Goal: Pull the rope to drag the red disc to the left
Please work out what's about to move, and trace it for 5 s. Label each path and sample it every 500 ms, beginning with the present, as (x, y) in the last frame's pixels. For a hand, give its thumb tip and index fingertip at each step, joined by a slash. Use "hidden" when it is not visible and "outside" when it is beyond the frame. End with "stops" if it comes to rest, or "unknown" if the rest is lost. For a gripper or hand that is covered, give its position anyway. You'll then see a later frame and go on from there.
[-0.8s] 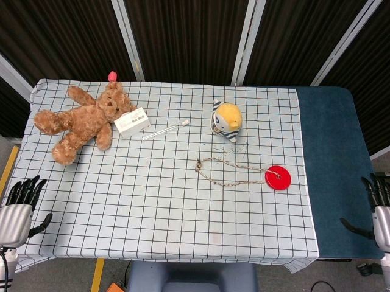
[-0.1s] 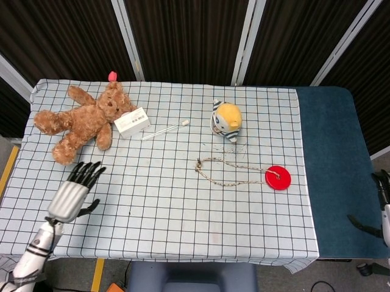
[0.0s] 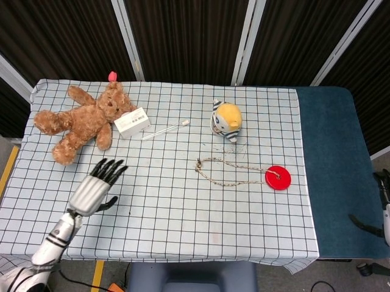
red disc: (278, 178) (278, 178) (278, 178) (278, 178) (278, 178) (278, 178) (278, 178) (278, 178) (267, 177) (232, 175) (140, 178)
beige rope loop: (233, 172) (233, 172) (233, 172) (233, 172) (233, 172) (233, 172) (233, 172) (233, 173) (222, 171) (186, 167) (88, 174)
left robot hand: (116, 197)/(127, 166) (161, 193)/(177, 169) (192, 185)/(210, 169) (199, 176)/(214, 166) (201, 174)/(209, 168) (202, 173)/(208, 169) (203, 173)/(209, 169) (200, 172)/(205, 168) (186, 168)/(190, 163) (146, 165)/(150, 159) (43, 171)/(43, 163)
right robot hand: (350, 215)/(374, 173) (353, 215)/(379, 175) (357, 215)/(384, 176) (361, 215)/(388, 177) (362, 215)/(389, 177) (362, 214)/(389, 177) (362, 214)/(389, 177) (361, 214)/(388, 177) (359, 214)/(386, 176) (355, 212)/(380, 173) (348, 212)/(372, 171)

